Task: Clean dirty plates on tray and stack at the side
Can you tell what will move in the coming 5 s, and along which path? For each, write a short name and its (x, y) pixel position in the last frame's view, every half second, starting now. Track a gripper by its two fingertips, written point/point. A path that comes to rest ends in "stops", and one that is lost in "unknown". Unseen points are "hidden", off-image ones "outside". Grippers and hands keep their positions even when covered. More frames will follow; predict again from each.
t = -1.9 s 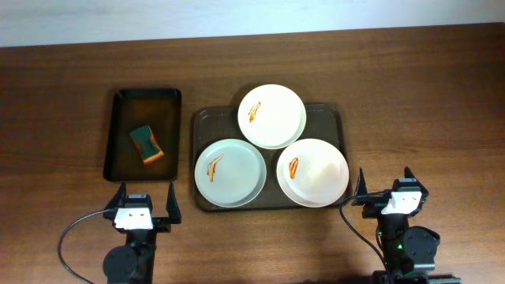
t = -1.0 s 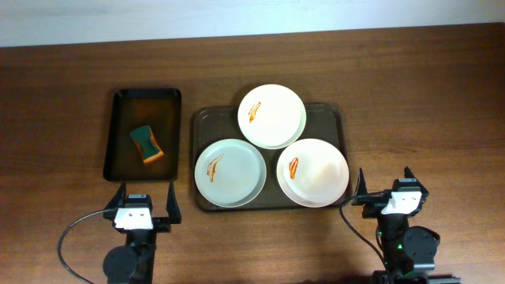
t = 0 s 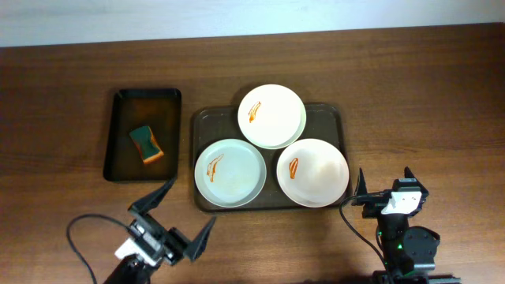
green and orange sponge: (147, 144) (147, 144) (147, 144) (147, 144) (147, 145) (144, 138) (136, 119) (128, 104) (125, 104) (143, 137) (138, 102)
robot's left gripper: (171, 182)/(211, 217) (141, 155)/(188, 172) (129, 113)/(172, 112) (133, 141)/(162, 129) (136, 151)/(152, 144) (138, 157)/(153, 151) (145, 155)/(145, 155) (122, 96)/(122, 96) (122, 102)/(122, 102) (132, 134)/(132, 134) (148, 144)/(148, 144)

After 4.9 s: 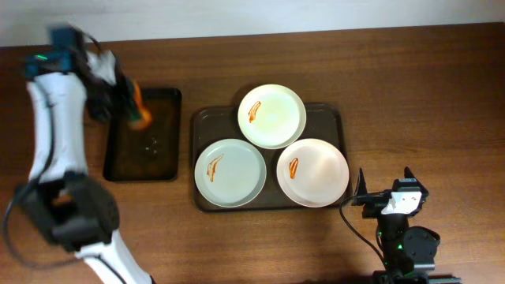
green and orange sponge: (136, 106) (146, 82) (203, 139) (230, 172) (230, 173) (230, 173) (230, 173) (230, 173) (231, 175) stops
robot's left gripper: (131, 106)/(131, 106) (125, 78)/(125, 78) (231, 160)/(231, 160) (220, 172)/(243, 171) (166, 156)/(206, 150) (163, 154)/(204, 149) (163, 155)/(204, 150) (163, 155)/(204, 149) (178, 166)/(216, 161) (217, 182)/(240, 180) (217, 176)/(237, 172)
robot's right gripper: (359, 169)/(402, 168) (359, 169)/(402, 168) (359, 169)/(402, 168) (359, 169)/(402, 168) (335, 177)/(369, 164) (320, 157)/(346, 142) (260, 166)/(280, 161) (251, 166)/(263, 162) (257, 169)/(257, 169) stops

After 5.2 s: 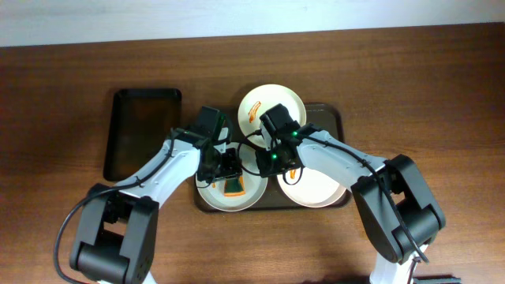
green and orange sponge: (233, 177) (227, 181) (219, 160) (197, 159) (179, 158) (179, 161) (179, 162) (181, 159) (181, 158) (181, 158) (187, 158)
pale blue plate: (232, 177) (230, 177) (229, 177) (229, 176) (235, 165) (244, 133) (247, 143) (349, 118) (375, 113) (376, 116) (376, 118)
cream plate: (271, 116) (271, 116) (271, 117) (268, 118) (267, 119) (267, 119) (267, 119) (267, 119) (265, 119) (263, 120) (257, 125)
robot's left gripper: (224, 176)/(238, 173) (219, 176)/(219, 176) (214, 153)/(214, 153) (193, 177)/(193, 177) (165, 151)/(165, 151) (172, 159)/(172, 159) (173, 157)/(173, 157) (175, 157)/(175, 157) stops
robot's right gripper: (260, 169)/(260, 169) (258, 170)/(259, 170) (258, 170)/(258, 170) (257, 170)/(257, 170) (267, 148)/(267, 148) (266, 123)/(266, 123) (260, 130)/(260, 130) (403, 105)/(404, 105) (300, 110)/(326, 107) (289, 127)/(300, 128) (277, 133)/(277, 133)

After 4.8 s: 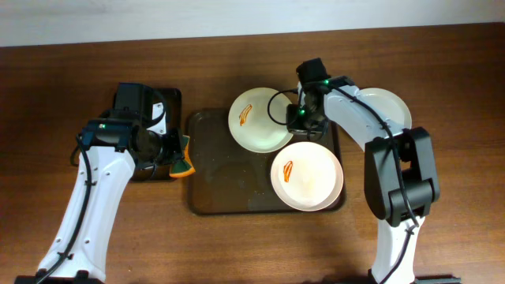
green and orange sponge: (181, 158) (194, 158) (207, 158) (219, 158) (199, 156) (190, 161) (186, 163) (182, 162) stops
cream plate: (262, 120) (250, 132) (238, 145) (226, 157) (223, 158) (224, 159) (229, 158) (245, 112) (290, 107) (332, 112) (370, 117)
robot's left gripper: (175, 154)/(175, 154) (175, 154)/(175, 154) (181, 150)/(181, 150) (214, 154)/(214, 154) (189, 161)/(189, 161) (216, 152)/(216, 152) (173, 157)/(173, 157) (171, 158)/(171, 158) (176, 158)/(176, 158) stops
robot's right gripper: (288, 130)/(290, 131) (255, 148)/(258, 148) (254, 155)/(254, 154) (253, 162)/(253, 163) (253, 163)/(253, 163) (253, 163)/(253, 163) (258, 157)/(258, 157) (268, 106)/(268, 105) (307, 103)/(307, 103) (410, 126)/(414, 129) (322, 152)/(352, 161)

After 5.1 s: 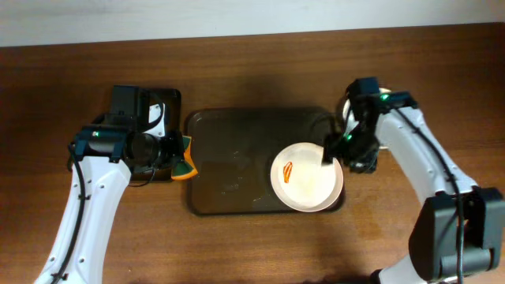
green and orange sponge: (183, 159) (183, 159) (183, 159) (183, 159) (184, 156) (202, 160) (224, 165) (246, 171) (228, 161) (217, 162) (218, 174)
pale pink plate: (307, 177) (307, 177) (307, 177) (302, 174) (278, 163) (265, 163) (255, 166) (244, 169) (240, 172) (239, 175) (252, 163)
robot's left gripper: (177, 155)/(177, 155) (177, 156)/(177, 156) (176, 157)/(176, 157) (176, 157)/(176, 157) (177, 153)/(177, 153) (178, 152)/(178, 152) (232, 168)/(232, 168) (248, 166)/(248, 166) (198, 161)/(198, 161) (226, 157)/(226, 157) (194, 166)/(194, 166)
robot's right gripper: (319, 165)/(345, 170) (308, 189)/(325, 192) (326, 188)/(340, 194) (309, 185)/(321, 188) (308, 160)/(323, 163) (295, 170)/(295, 170) (276, 172)/(276, 172) (271, 174)/(272, 174) (265, 175)/(265, 175) (269, 175)/(270, 176) (281, 177)/(281, 177)

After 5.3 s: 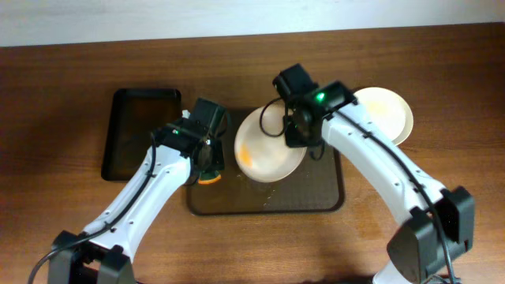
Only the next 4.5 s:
green and orange sponge: (208, 170) (216, 174) (217, 174) (198, 155) (171, 142) (147, 143) (140, 144) stops
pale pink plate: (271, 144) (322, 96) (368, 97) (382, 111) (378, 117) stops
robot's left gripper: (202, 162)/(202, 162) (211, 167)/(211, 167) (211, 166)/(211, 166) (214, 155)/(214, 155) (128, 135)/(136, 130) (100, 138)/(137, 117) (91, 141)/(132, 119) stops
robot's right gripper: (303, 137)/(303, 137) (345, 90)/(345, 90) (438, 102)/(439, 102) (380, 110)/(408, 128) (272, 138)/(316, 132) (352, 194)/(405, 190) (358, 238)/(403, 245) (339, 179)/(383, 161) (346, 173)/(387, 166) (352, 171)/(394, 167)

